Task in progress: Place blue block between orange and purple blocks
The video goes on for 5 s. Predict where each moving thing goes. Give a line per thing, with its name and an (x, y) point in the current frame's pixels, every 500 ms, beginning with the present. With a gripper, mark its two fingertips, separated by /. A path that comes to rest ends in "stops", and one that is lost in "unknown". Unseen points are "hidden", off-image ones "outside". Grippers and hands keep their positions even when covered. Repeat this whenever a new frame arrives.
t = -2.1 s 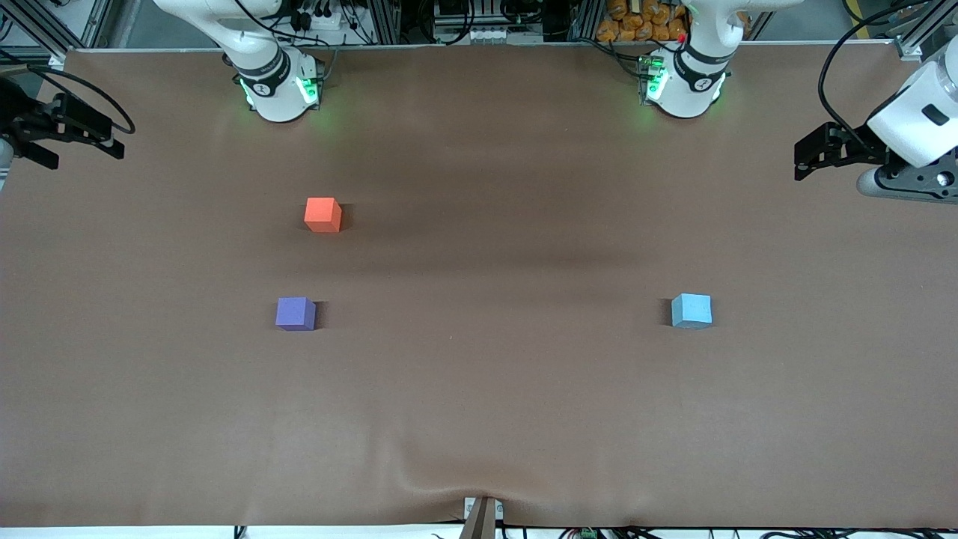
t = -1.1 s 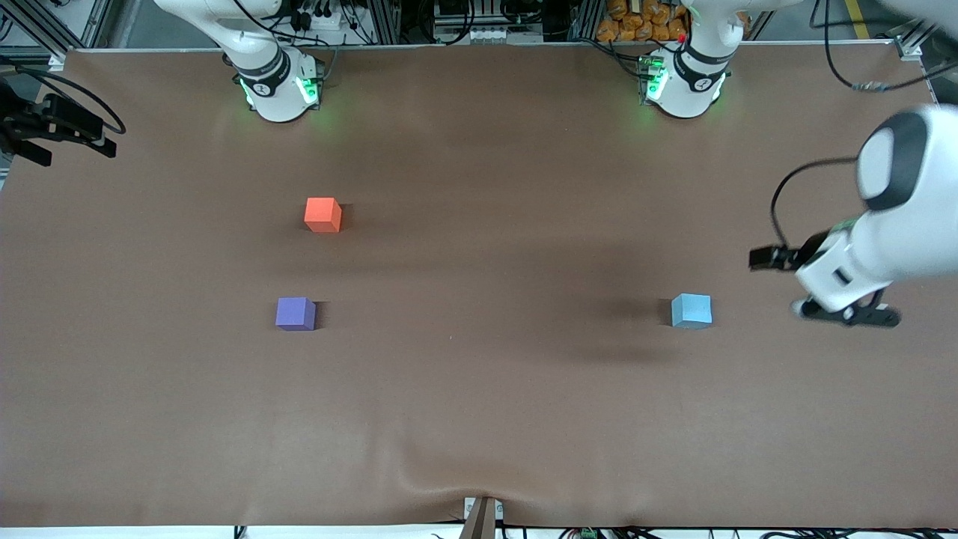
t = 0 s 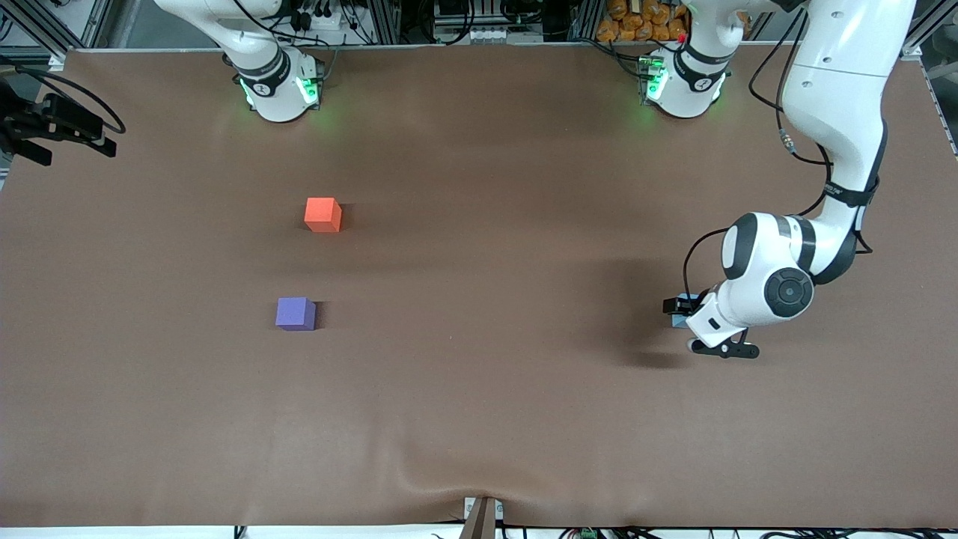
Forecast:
light blue block: (692, 310) (692, 310) (657, 279) hidden hidden hidden hidden (467, 241) stops
robot's left gripper: (671, 309)/(710, 313) (679, 307)/(704, 309) (648, 278)/(676, 279) (526, 250)/(554, 251) (457, 240)/(482, 240) (443, 244)/(480, 244) (504, 259)/(554, 252) (681, 292)/(736, 283) (757, 264)/(811, 265) (767, 231)/(822, 232) (809, 234)/(866, 231)
robot's right gripper: (53, 159)/(114, 151) (54, 158)/(114, 150) (55, 158)/(114, 150) (55, 158)/(114, 150) (54, 158)/(114, 150) (52, 158)/(112, 150) (53, 165)/(111, 159) (78, 188)/(132, 182) (146, 230)/(194, 222) (217, 222)/(264, 218) (217, 222)/(264, 218)

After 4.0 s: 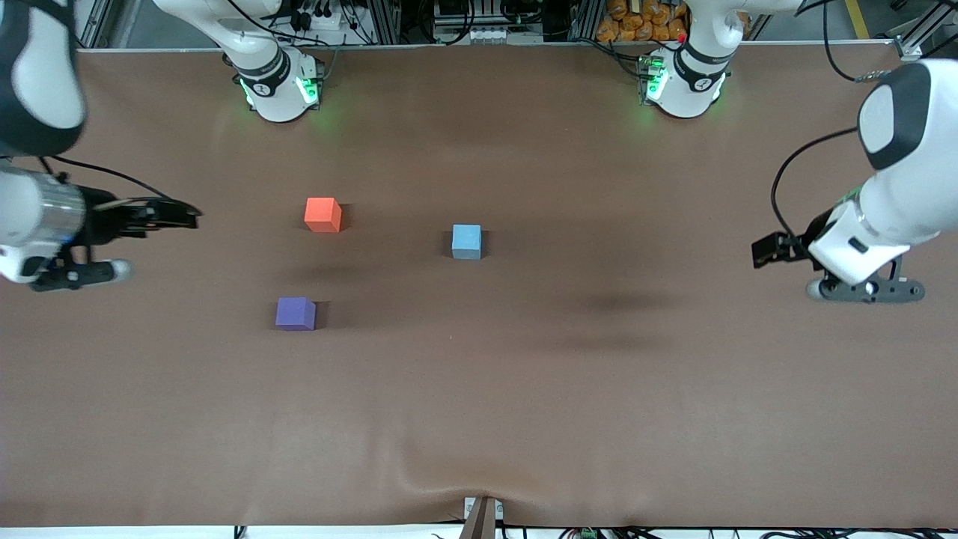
robot's left gripper: (757, 263)/(811, 264) (768, 230)/(823, 232) (809, 235)/(866, 231) (797, 225)/(853, 218) (801, 208)/(861, 210) (813, 206)/(875, 210) (815, 203)/(878, 207) (789, 190)/(852, 198) (796, 199)/(859, 205) (787, 200)/(852, 208) (787, 200)/(852, 208)
robot's right gripper: (148, 231)/(196, 222) (217, 222)/(264, 218) (217, 222)/(264, 218) (217, 222)/(264, 218) (234, 218)/(281, 216) (244, 224)/(289, 225) (244, 224)/(289, 225) (274, 242)/(313, 255) (299, 237)/(339, 248) (381, 222)/(424, 229) (402, 234)/(444, 240)

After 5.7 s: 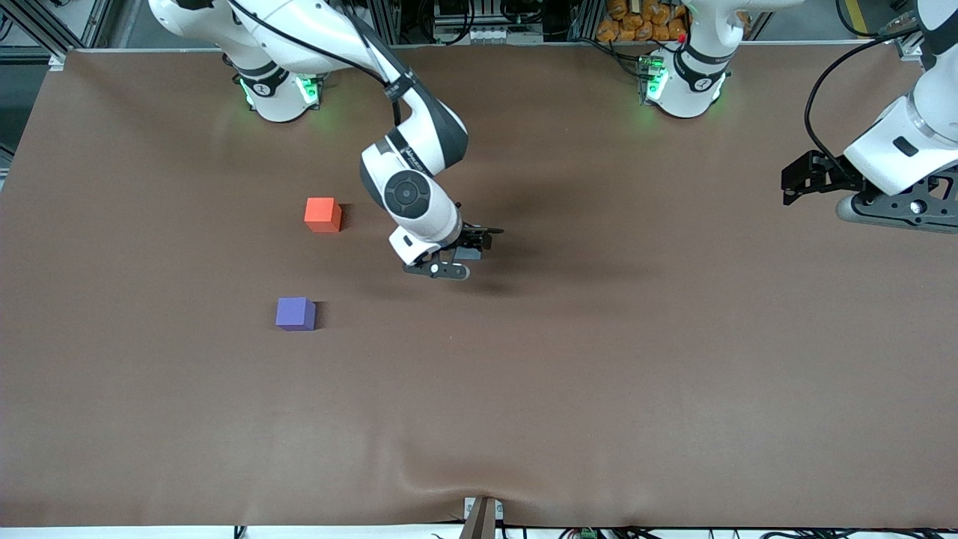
light blue block: (467, 241) (467, 241) (431, 239) (357, 247) (314, 258) (312, 263) stops
robot's right gripper: (440, 244)/(478, 248) (443, 245)/(481, 249) (434, 243)/(458, 246) (335, 249)/(360, 251) (287, 272)/(309, 272) (301, 267)/(321, 267) (295, 268)/(316, 268) (295, 272)/(316, 272) (281, 261)/(319, 261) (205, 257)/(255, 254) (120, 205)/(180, 203)

